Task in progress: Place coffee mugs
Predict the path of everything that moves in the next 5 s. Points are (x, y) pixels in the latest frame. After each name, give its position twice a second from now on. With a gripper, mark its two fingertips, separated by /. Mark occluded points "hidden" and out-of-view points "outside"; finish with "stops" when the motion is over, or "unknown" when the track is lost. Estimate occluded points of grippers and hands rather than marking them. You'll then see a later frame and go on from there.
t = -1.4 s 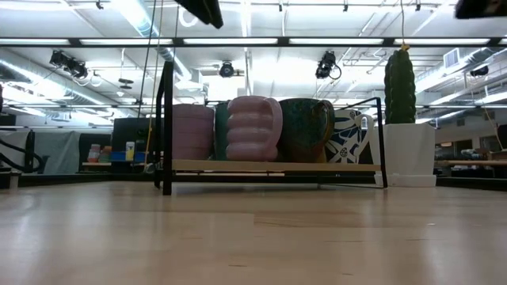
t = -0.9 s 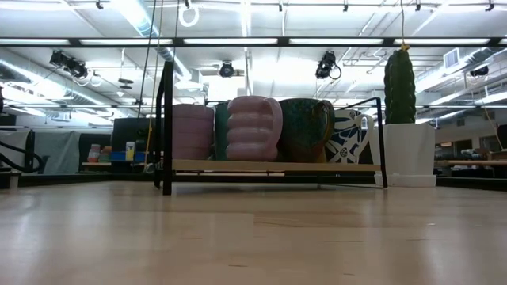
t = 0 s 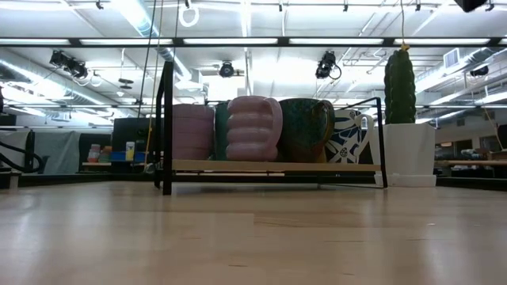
light blue mug: hidden hidden hidden (234, 58) (228, 74) (222, 69) (209, 36) (208, 59) (217, 96) (207, 118) (203, 119)
robot's right gripper: outside (499, 78)/(495, 80) (308, 70)/(307, 70) (260, 45)/(259, 45) (238, 60)/(238, 60) (239, 50)/(238, 51) outside (227, 43)/(226, 44) (226, 65)/(226, 66) (216, 105)/(216, 105) (212, 102)/(212, 102)

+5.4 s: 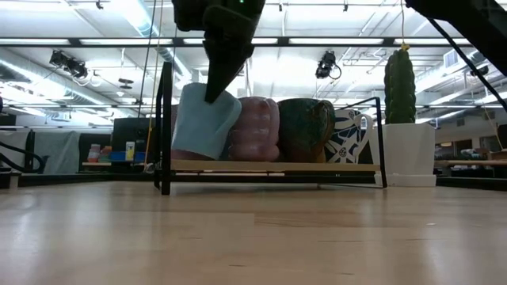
robot's left gripper: outside outside outside outside (128, 50)/(123, 40) (131, 60)/(125, 52) (128, 59)/(122, 54) (120, 53)/(111, 47) stops
robot's right gripper: (211, 102)/(212, 102) (202, 99)/(203, 99) (202, 61)/(203, 63) (249, 47)/(250, 49) (302, 43)/(302, 47) (351, 55)/(350, 60) (372, 76)/(372, 80) (382, 81)/(382, 84) stops

